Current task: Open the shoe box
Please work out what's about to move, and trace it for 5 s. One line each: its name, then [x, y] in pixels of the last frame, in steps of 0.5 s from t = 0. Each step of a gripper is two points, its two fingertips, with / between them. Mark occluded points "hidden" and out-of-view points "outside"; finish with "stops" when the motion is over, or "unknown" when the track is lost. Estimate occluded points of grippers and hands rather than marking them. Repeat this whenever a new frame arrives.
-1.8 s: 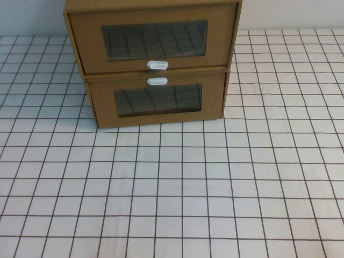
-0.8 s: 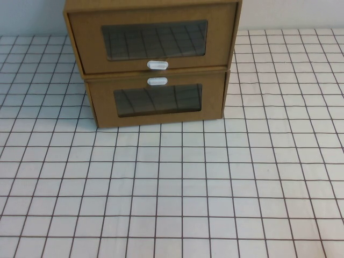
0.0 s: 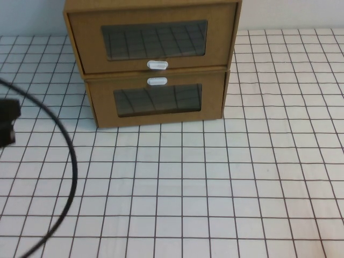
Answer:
brown cardboard shoe box drawer with window: [155, 31] [155, 31] [155, 31] [155, 31] [155, 31] [155, 31] [155, 32] [156, 33] [156, 35] [156, 40] [156, 40]
left gripper: [18, 102]/[20, 113] outside outside outside outside outside outside outside outside [138, 1]/[136, 5] [139, 1]/[137, 6]
right gripper: outside outside outside outside outside outside [278, 130]/[280, 139] [218, 106]/[216, 119] [168, 82]/[164, 98] [162, 66]/[158, 83] [159, 67]/[157, 81]

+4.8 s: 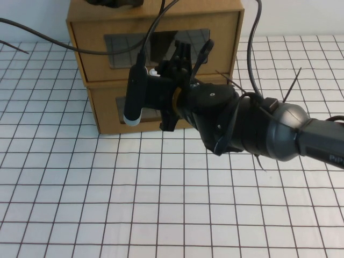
brown cardboard shoe box drawer with window: [156, 40] [156, 40] [157, 39] [157, 38] [158, 42] [160, 48] [160, 70] [161, 78] [163, 83] [164, 86] [164, 86]
right gripper: [160, 66]/[157, 81] [157, 67]/[156, 80] [157, 67]/[156, 75] [159, 66]/[158, 74] [161, 73]/[161, 81] [164, 84]/[164, 91] [165, 122]/[164, 129] [190, 134]/[191, 142] [222, 139]/[225, 146] [247, 142]/[253, 149] outside

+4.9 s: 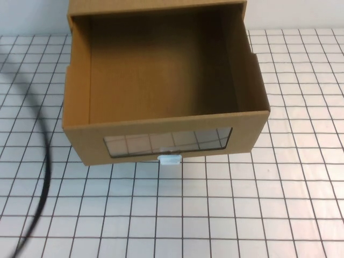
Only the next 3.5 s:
left gripper: outside outside [2, 212]/[7, 216] [10, 221]/[18, 225] stops

